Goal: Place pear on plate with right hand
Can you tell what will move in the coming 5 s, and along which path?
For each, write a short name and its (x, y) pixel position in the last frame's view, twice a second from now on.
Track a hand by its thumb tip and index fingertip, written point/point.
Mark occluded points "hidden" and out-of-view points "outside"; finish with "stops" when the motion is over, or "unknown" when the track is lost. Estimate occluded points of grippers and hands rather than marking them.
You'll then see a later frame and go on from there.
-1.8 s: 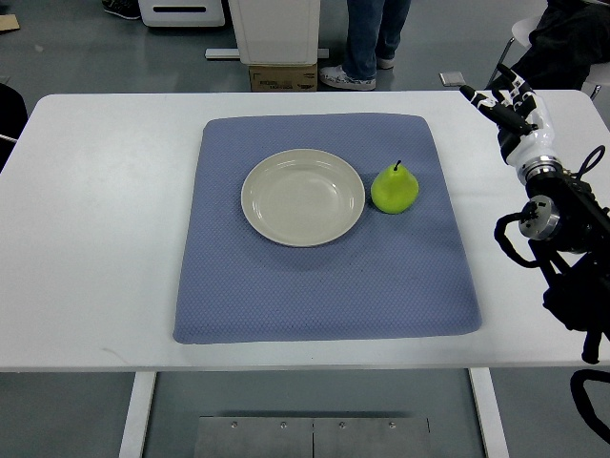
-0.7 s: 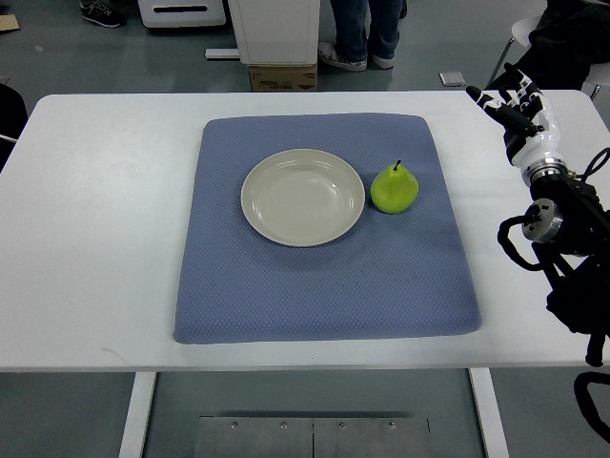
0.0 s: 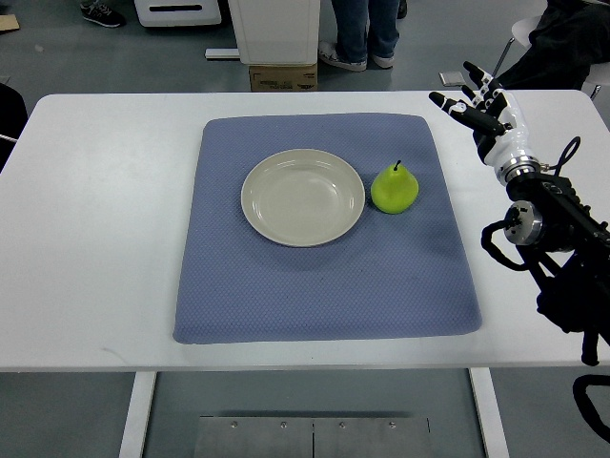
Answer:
green pear: (395, 190) (395, 190) (395, 190) (395, 190) (395, 190) (393, 190) (391, 190) (391, 190) (393, 189) (392, 186) (386, 165)
right robot hand: (431, 94)/(465, 64) (411, 105)/(441, 68) (402, 117)/(429, 72) (386, 142)/(409, 90) (373, 166)/(392, 112) (369, 180)/(388, 125) (364, 190)/(383, 136) (364, 198)/(385, 144) (368, 205)/(392, 152) (367, 206)/(390, 158) (366, 184)/(384, 141)

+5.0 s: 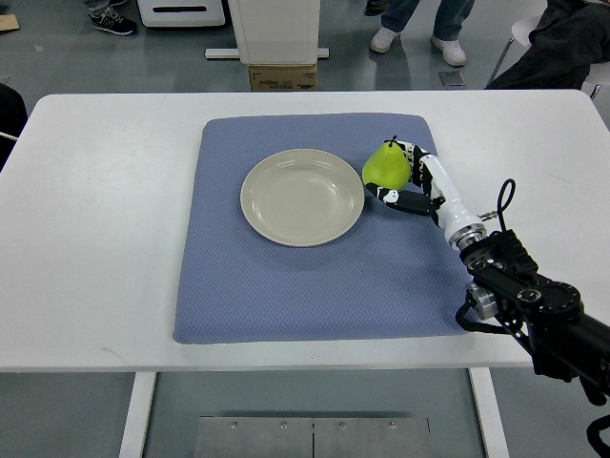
green pear: (387, 167) (366, 120) (342, 127) (321, 140) (311, 170) (309, 188) (310, 194) (310, 203) stops
right robot hand: (367, 185)/(385, 142) (345, 141)/(364, 92) (323, 149)/(338, 99) (304, 163)/(315, 113) (294, 194)/(300, 143) (293, 212)/(297, 161) (295, 215)/(298, 159) (294, 215)/(297, 152) (321, 195)/(327, 133) (349, 175)/(358, 115) (382, 149)/(398, 98)

